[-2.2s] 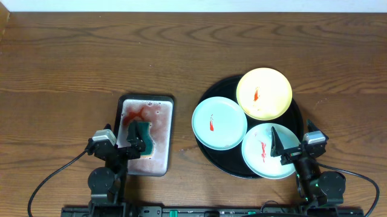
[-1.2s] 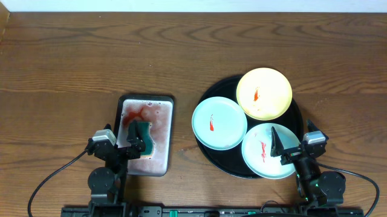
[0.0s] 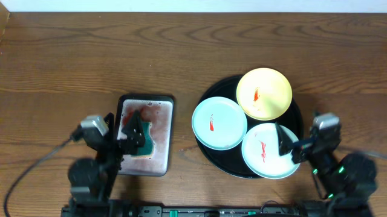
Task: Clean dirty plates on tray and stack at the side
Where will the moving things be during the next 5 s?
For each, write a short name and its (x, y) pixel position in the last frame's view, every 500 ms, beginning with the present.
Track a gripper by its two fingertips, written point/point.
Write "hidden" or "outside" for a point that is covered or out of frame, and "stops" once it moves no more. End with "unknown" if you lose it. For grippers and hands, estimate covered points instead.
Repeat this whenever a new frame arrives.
green and yellow sponge: (141, 140) (141, 140) (141, 140) (141, 139) (141, 139) (141, 140) (140, 139) (151, 129) (161, 119) (170, 115) (195, 112)
yellow plate: (264, 94) (264, 94) (264, 94) (264, 94) (264, 94) (264, 94) (264, 94) (265, 94) (265, 94) (266, 94) (273, 94)
robot's left gripper: (112, 113)/(136, 111) (118, 118)/(143, 109) (130, 141)/(147, 134) (141, 138)/(142, 137) (130, 137)/(148, 132) (137, 140)/(144, 138) (139, 138)/(140, 138) (144, 116)/(145, 116) (161, 111)/(163, 111) (165, 111)/(167, 111) (191, 103)/(192, 103)
robot's right gripper: (277, 121)/(312, 111) (266, 102)/(295, 96) (243, 112)/(257, 109) (239, 116)/(254, 112) (239, 116)/(255, 112) (240, 117)/(257, 114) (246, 120)/(268, 120) (242, 120)/(251, 120) (243, 117)/(245, 117) (240, 118)/(240, 118) (255, 123)/(255, 123)

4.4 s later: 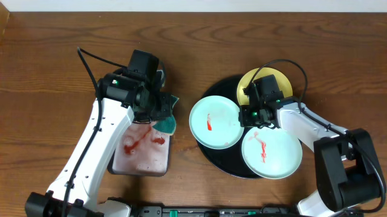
green and yellow sponge: (165, 115) (190, 112) (212, 117) (219, 124) (219, 124) (234, 128) (221, 126) (218, 118) (228, 115) (235, 122) (226, 123)
light blue plate: (216, 122) (224, 123) (229, 123) (228, 123) (226, 124) (227, 125) (226, 124) (225, 121) (225, 120) (228, 127) (229, 131)
light blue plate: (272, 151) (277, 151) (280, 152) (280, 152) (279, 152) (282, 150) (279, 152) (272, 155) (271, 157) (280, 154) (284, 154)
yellow plate: (265, 93) (271, 94) (275, 94) (275, 95) (275, 94) (274, 93) (275, 94) (278, 98) (280, 101) (276, 97) (273, 96)
robot's left gripper: (165, 111)/(167, 111) (183, 102)/(184, 102) (219, 117)/(221, 117) (224, 123)/(226, 123) (214, 117)/(216, 117) (245, 125)/(246, 125) (215, 123)/(217, 123) (211, 112)/(212, 112) (231, 110)/(233, 110) (242, 118)/(243, 118) (227, 133)/(228, 132)
robot's right gripper: (240, 118)/(241, 118) (252, 123)/(252, 123) (255, 123)/(255, 123) (256, 123)/(256, 123) (253, 124)/(253, 124) (254, 123)/(254, 123) (253, 123)/(253, 123) (252, 124)/(252, 124) (253, 124)/(253, 124) stops

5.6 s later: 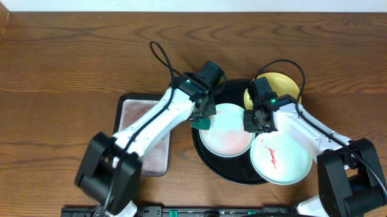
green and yellow sponge: (203, 116) (175, 121) (147, 127) (135, 129) stops
light blue plate: (227, 130) (227, 129) (227, 128) (226, 127) (231, 118) (238, 110) (238, 105) (237, 101) stops
robot's left gripper: (201, 111)/(203, 111) (149, 107)/(151, 106) (127, 122)/(130, 121) (131, 120)/(138, 117) (130, 122)/(153, 114) stops
robot's right gripper: (252, 125)/(257, 125) (255, 125)/(255, 125) (253, 115)/(256, 114) (251, 124)/(252, 124) (257, 116)/(257, 116) (265, 102)/(265, 102) (258, 95)/(258, 95) (253, 96)/(253, 96) stops

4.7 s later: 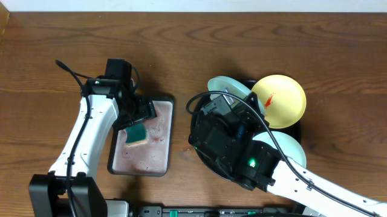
light blue plate: (236, 99) (236, 99) (244, 96) (243, 97) (253, 101) (330, 99) (355, 117) stops
light blue plate: (275, 160) (275, 160) (275, 160) (275, 160) (275, 160) (275, 160) (275, 160) (275, 160) (275, 160) (271, 146) (241, 134)
yellow plate: (278, 101) (278, 101) (278, 101) (278, 101) (278, 101) (278, 101) (278, 101) (278, 101) (278, 101) (278, 92) (283, 82)
robot's right gripper: (253, 94)/(253, 94) (253, 94)/(253, 94) (266, 94)/(266, 94) (261, 94)/(261, 94) (276, 99)/(276, 99) (360, 111)/(360, 111) (381, 145)/(381, 145) (344, 108)/(352, 119) (300, 140)/(315, 146) (298, 157)/(298, 157) (269, 130)/(269, 130)

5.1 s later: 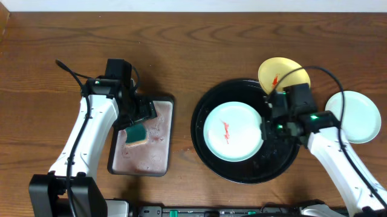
green and yellow sponge: (136, 130) (136, 130) (137, 130) (138, 128) (144, 115) (166, 111) (214, 120) (229, 126) (218, 123) (228, 123) (230, 132)
robot's left gripper: (130, 122)/(153, 114) (131, 122)/(153, 114) (123, 124)/(140, 118) (135, 127)/(137, 127) (140, 118)/(142, 118) (169, 108)/(170, 108) (220, 117)/(222, 117) (235, 127)/(237, 127) (206, 119)/(208, 119) (236, 122)/(238, 122) (230, 135)/(231, 135)
robot's right gripper: (261, 126)/(261, 126) (257, 123)/(265, 121) (255, 115)/(265, 113) (254, 116)/(265, 115) (257, 119)/(267, 120) (257, 128)/(261, 129) (255, 127)/(255, 127) stops

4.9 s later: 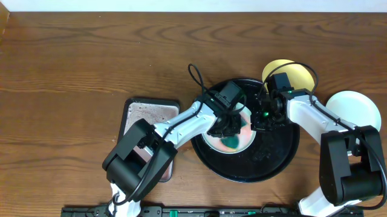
green and yellow sponge: (233, 133) (216, 128) (203, 128) (167, 133) (145, 135) stops
light blue plate: (229, 127) (229, 127) (229, 127) (230, 127) (231, 127) (230, 126) (229, 123) (240, 116) (250, 107) stops
robot's left gripper: (234, 133)/(236, 133) (209, 126)/(211, 126) (203, 123)/(204, 123) (148, 111)/(150, 110) (134, 126)/(157, 121) stops
robot's right gripper: (254, 128)/(254, 128) (254, 128)/(254, 128) (254, 129)/(254, 129) (255, 128)/(255, 128) (265, 112)/(265, 112) (255, 120)/(263, 120) (253, 120)/(253, 120) (266, 110)/(266, 110) (282, 99)/(282, 99) (269, 102)/(269, 102) (263, 104)/(263, 104)

